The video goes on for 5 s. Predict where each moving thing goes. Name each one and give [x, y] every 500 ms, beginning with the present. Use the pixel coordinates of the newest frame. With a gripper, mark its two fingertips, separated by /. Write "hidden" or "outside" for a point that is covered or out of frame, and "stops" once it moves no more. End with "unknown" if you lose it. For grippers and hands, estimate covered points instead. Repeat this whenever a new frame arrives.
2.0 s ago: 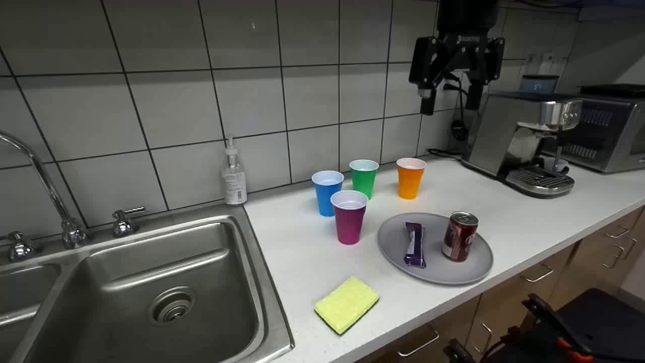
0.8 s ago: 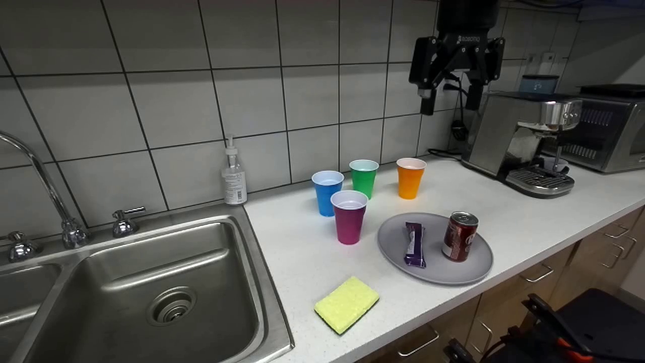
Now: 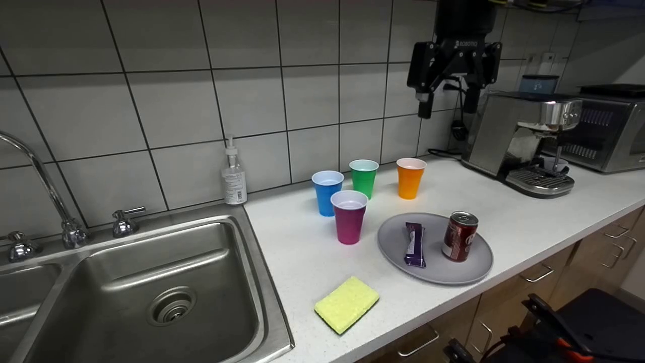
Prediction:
gripper: [466, 112]/[427, 117] [462, 134]/[424, 141] [468, 150]/[433, 159] [473, 167]/[442, 176] [473, 176]/[444, 185] [473, 176]/[444, 185] [473, 179]/[445, 189] [471, 189]/[445, 200] [468, 200]/[444, 212] [468, 208]/[444, 220] [471, 216]/[448, 229]

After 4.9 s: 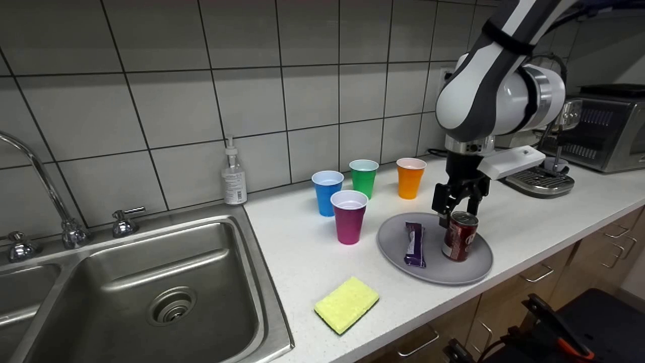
dark red soda can: [460, 236] [460, 236] [460, 232] [460, 228] [463, 209] [475, 190] [491, 193] [497, 200] [500, 207] stops
gripper: [470, 214]/[447, 227] [474, 221]/[450, 234] [470, 229]/[454, 238] [470, 228]/[454, 236] [472, 202]/[455, 209] [486, 185]/[468, 190] [502, 187]/[483, 192] [512, 199]/[492, 203] [513, 204]/[493, 208] [518, 201]/[489, 205] [513, 180]/[483, 184]

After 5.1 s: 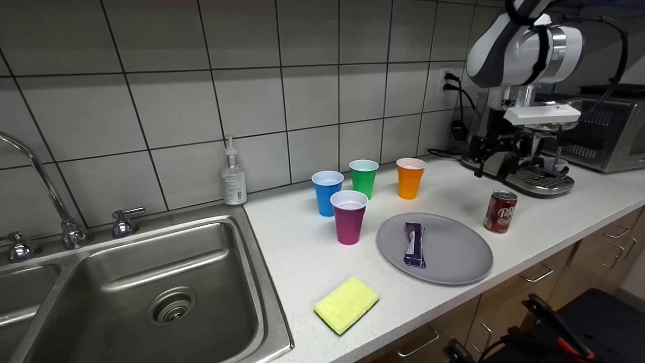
purple wrapped snack bar: [414, 245] [414, 245] [414, 245] [414, 245] [414, 245] [414, 245] [414, 245] [414, 245] [420, 246] [423, 245] [423, 228]
gripper: [510, 174]/[481, 177] [498, 169]/[469, 173] [483, 188]/[452, 192] [468, 201]/[436, 207] [457, 213]/[423, 219] [451, 227]/[416, 232] [444, 235]/[409, 241] [439, 238]/[405, 244] [428, 240]/[411, 243] [422, 241]/[417, 242] [421, 225]/[416, 226]

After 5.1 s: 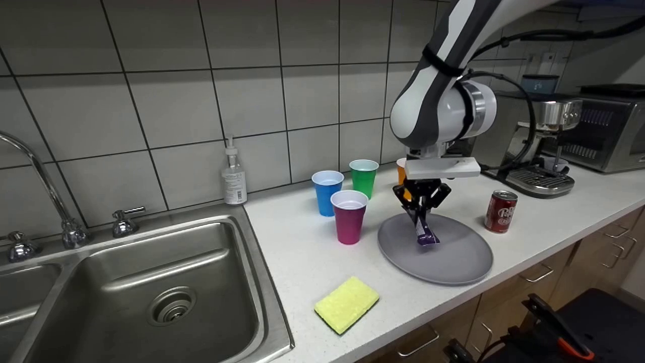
purple wrapped snack bar: [423, 226] [435, 201] [450, 190] [456, 193] [459, 198] [459, 204] stops
gripper: [422, 221]/[416, 222] [435, 199]/[429, 198] [451, 187]/[445, 187] [459, 191]/[454, 191] [462, 198]/[457, 198] [469, 199]/[458, 198] [478, 196]/[450, 193] [478, 184]/[447, 181] [477, 173]/[445, 170] [476, 173]/[444, 170] [466, 169]/[435, 166]

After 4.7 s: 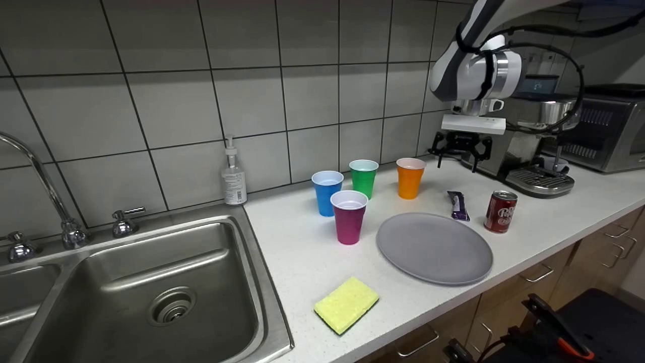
orange plastic cup: [410, 177] [410, 177] [410, 177] [410, 177] [410, 177] [410, 177] [412, 175] [419, 168] [425, 168] [432, 175] [437, 186]
gripper: [472, 171]/[441, 168] [460, 168]/[429, 164] [450, 166]/[420, 162] [442, 171]/[413, 166] [435, 177]/[413, 173] [426, 177]/[421, 176] [425, 173]/[424, 173] [433, 164]/[432, 164] [441, 165]/[439, 165] [448, 171]/[447, 171] [454, 182]/[453, 181]

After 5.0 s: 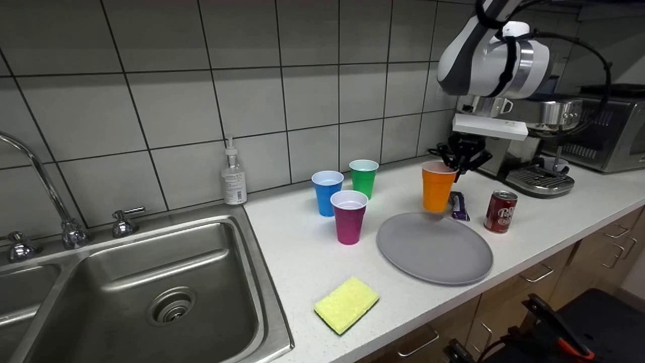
orange plastic cup: [437, 186] [440, 196] [441, 203] [440, 205] [446, 204] [452, 204] [458, 213] [462, 221] [463, 223] [466, 224] [468, 225]
gripper: [454, 182]/[453, 181] [458, 191]/[457, 191] [459, 197]/[457, 197] [458, 200]/[457, 200] [460, 196]/[459, 196] [470, 198]/[468, 198] [477, 207]/[476, 207] [481, 215]/[479, 215] [481, 216]/[480, 216] [486, 217]/[475, 216] [498, 213]/[465, 212]

